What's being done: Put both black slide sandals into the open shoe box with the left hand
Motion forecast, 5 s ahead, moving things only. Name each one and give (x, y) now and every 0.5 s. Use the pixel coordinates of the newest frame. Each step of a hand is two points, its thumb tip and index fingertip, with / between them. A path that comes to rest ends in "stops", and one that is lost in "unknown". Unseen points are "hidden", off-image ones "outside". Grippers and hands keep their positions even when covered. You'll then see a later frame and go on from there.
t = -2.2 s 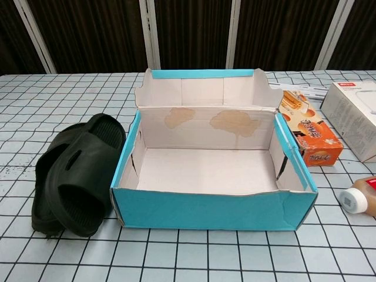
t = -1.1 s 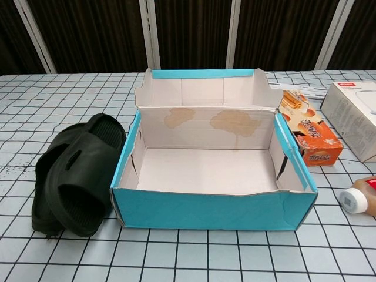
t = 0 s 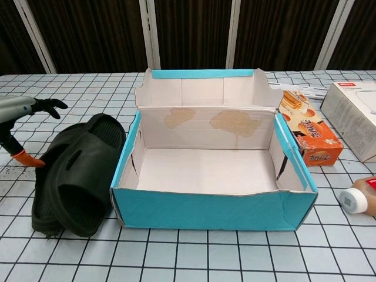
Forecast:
black slide sandal: (63, 176) (63, 176) (64, 176) (53, 174) (30, 115) (3, 21) (113, 27) (182, 59) (199, 83) (202, 96) (210, 109)
black slide sandal: (86, 175) (86, 175) (85, 175) (83, 176) (81, 179) (79, 183) stops
left robot hand: (45, 164)/(60, 118) (55, 166)/(69, 127) (57, 170)/(68, 133) (55, 159)/(62, 130) outside outside (147, 31)/(195, 31) (211, 66)/(261, 63) (220, 89)/(272, 80) (222, 101)/(272, 102) (225, 114)/(274, 121)

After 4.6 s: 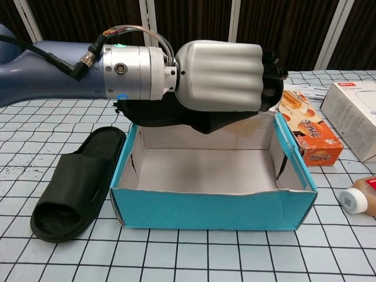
black slide sandal: (202, 99) (211, 111) (214, 110) (216, 122) (213, 129) (211, 135) (209, 140) stops
open turquoise shoe box: (211, 160) (211, 160) (213, 152) (215, 157) (214, 158) (213, 160) stops
left robot hand: (222, 104)/(271, 106) (226, 117)/(275, 125) (228, 117)/(274, 125) (230, 127)/(281, 134) (226, 135)/(274, 143) (223, 141)/(272, 149) (220, 146)/(270, 154) (217, 148)/(273, 153) (214, 153)/(280, 151) (212, 160)/(286, 146) (214, 157)/(298, 136)

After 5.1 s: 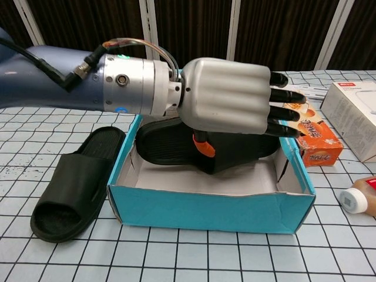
black slide sandal: (79, 183) (79, 183) (79, 183) (79, 183) (79, 183) (79, 183) (80, 180) (71, 161) (51, 91) (141, 65) (214, 98)
left robot hand: (214, 156)/(300, 135) (172, 94)/(257, 16) (30, 141)/(62, 83) (43, 176)/(68, 123) (51, 199)/(79, 146) (57, 210)/(99, 152) (55, 201)/(107, 152) (39, 179)/(98, 136) (10, 108)/(84, 68) (79, 79)/(171, 65) (142, 106)/(245, 115)

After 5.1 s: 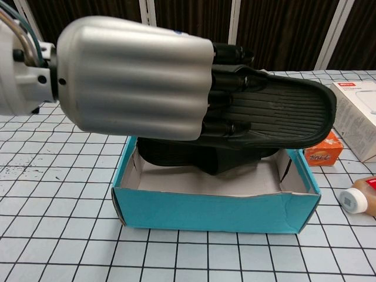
black slide sandal: (211, 140) (211, 140) (211, 140) (211, 143) (208, 144) (204, 146) (200, 147) (197, 152) stops
black slide sandal: (219, 107) (206, 132) (207, 144) (214, 152) (214, 166) (207, 174) (201, 177) (199, 180) stops
open turquoise shoe box: (214, 161) (214, 161) (214, 161) (214, 163) (212, 165) (208, 167) (204, 167) stops
left robot hand: (147, 115)/(251, 126) (144, 141)/(236, 150) (147, 155)/(236, 166) (154, 172)/(232, 187) (156, 188)/(226, 204) (151, 198)/(221, 211) (147, 200)/(221, 211) (143, 217)/(224, 193) (145, 199)/(230, 157) outside outside

